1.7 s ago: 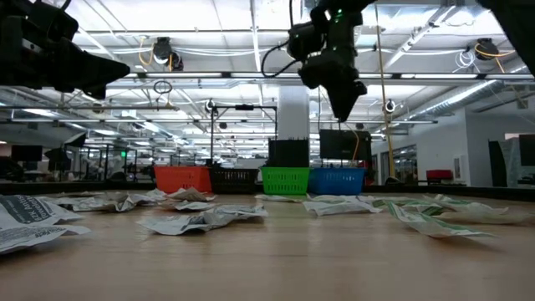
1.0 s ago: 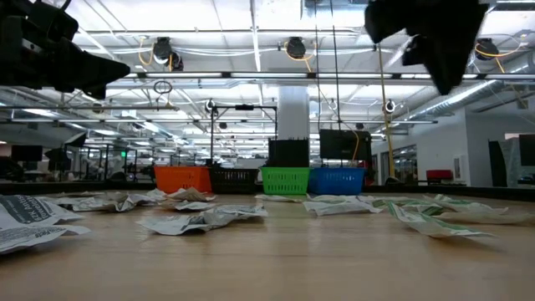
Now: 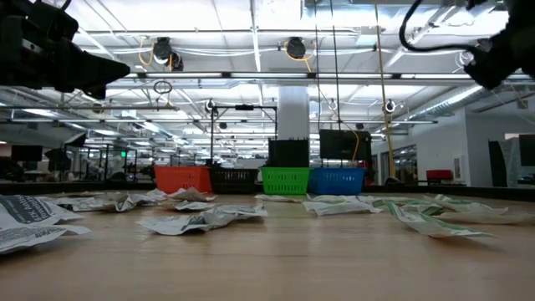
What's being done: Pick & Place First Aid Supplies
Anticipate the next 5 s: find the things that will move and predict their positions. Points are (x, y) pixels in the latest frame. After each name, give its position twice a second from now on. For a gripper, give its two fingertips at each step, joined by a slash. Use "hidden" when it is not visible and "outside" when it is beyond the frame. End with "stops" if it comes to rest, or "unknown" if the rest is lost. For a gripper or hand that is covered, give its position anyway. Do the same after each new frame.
small white gauze packet: hidden hidden hidden hidden (508, 91) (446, 109) (384, 128) (346, 141) hidden hidden hidden
robot's right gripper: outside outside outside outside (490, 86)/(490, 86) (408, 111)/(408, 111) (383, 123)/(383, 123) (339, 133)/(339, 133) (340, 161)/(340, 161) (339, 163)/(345, 164) (337, 128)/(347, 130)

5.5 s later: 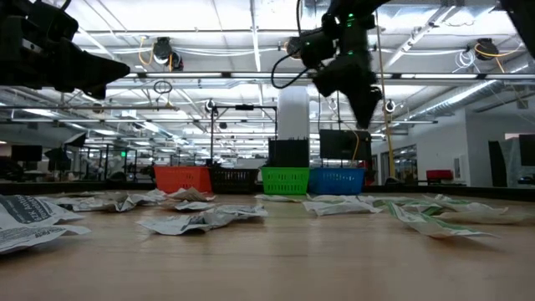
small white gauze packet: hidden hidden hidden hidden hidden hidden hidden hidden (443, 139) (438, 143) (404, 146)
robot's right gripper: (359, 122)/(364, 125) (496, 97)/(485, 104) outside/(532, 128) outside outside outside outside (496, 105)/(496, 105) (454, 115)/(454, 115) (432, 128)/(432, 128) (403, 136)/(403, 136)

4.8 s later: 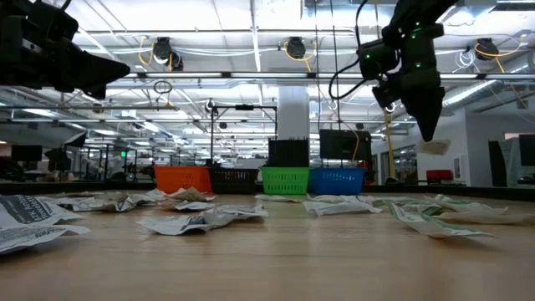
small white gauze packet: (433, 147) (359, 145) (341, 159) hidden hidden hidden hidden hidden hidden hidden hidden
robot's right gripper: (426, 134)/(426, 134) (359, 137)/(359, 137) (335, 146)/(335, 146) (331, 163)/(331, 163) (332, 163)/(338, 163) (336, 135)/(338, 138) (331, 120)/(331, 124) (346, 90)/(341, 97) (382, 87)/(372, 95) (386, 132)/(375, 137) (410, 187)/(397, 187)

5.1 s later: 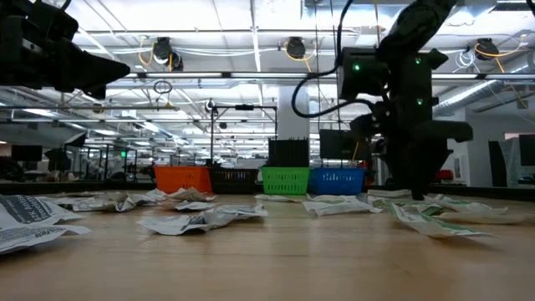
green and white packet: (395, 198) (400, 197) (384, 135) (371, 127) (365, 133) (338, 139) (302, 145) (287, 160) (282, 169) hidden hidden
robot's right gripper: (412, 193)/(399, 191) (403, 194)/(402, 194) (394, 139)/(394, 139) (377, 122)/(377, 122) (380, 130)/(380, 130) (351, 138)/(351, 138) (299, 139)/(299, 139) (284, 159)/(284, 159) (290, 172)/(293, 172) (304, 152)/(309, 153) (322, 142)/(323, 144)

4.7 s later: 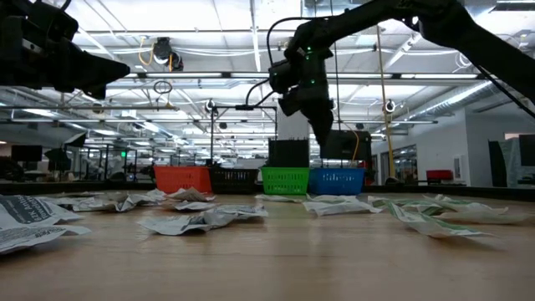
green and white packet: (435, 223) (435, 223) (435, 223) (435, 223) (435, 223) (435, 223) (438, 222) (447, 207) (423, 157) (391, 108) (358, 129)
robot's right gripper: (323, 143)/(324, 145) (319, 138)/(321, 141) (314, 93)/(312, 99) (337, 45)/(330, 59) (379, 1)/(380, 22) (405, 53)/(423, 65) (406, 202)/(430, 203) (419, 215)/(420, 215) (400, 158)/(400, 158) (378, 103)/(378, 103) (350, 128)/(350, 128)

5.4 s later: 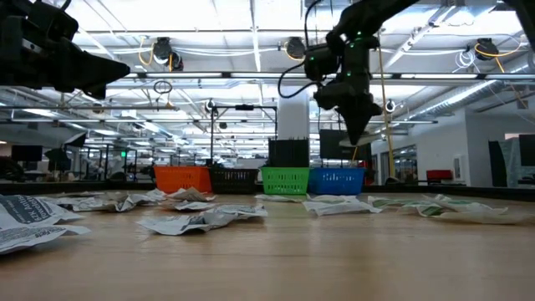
green and white packet: (360, 140) (301, 142) (283, 161) hidden hidden hidden hidden hidden hidden hidden hidden
robot's right gripper: (352, 140)/(352, 140) (299, 143)/(299, 143) (281, 164)/(281, 164) (279, 160)/(285, 161) (311, 131)/(317, 134) (324, 131)/(330, 134) (386, 125)/(383, 129) (464, 113)/(450, 120) (471, 102)/(455, 113) (495, 160)/(476, 162) outside/(514, 209)

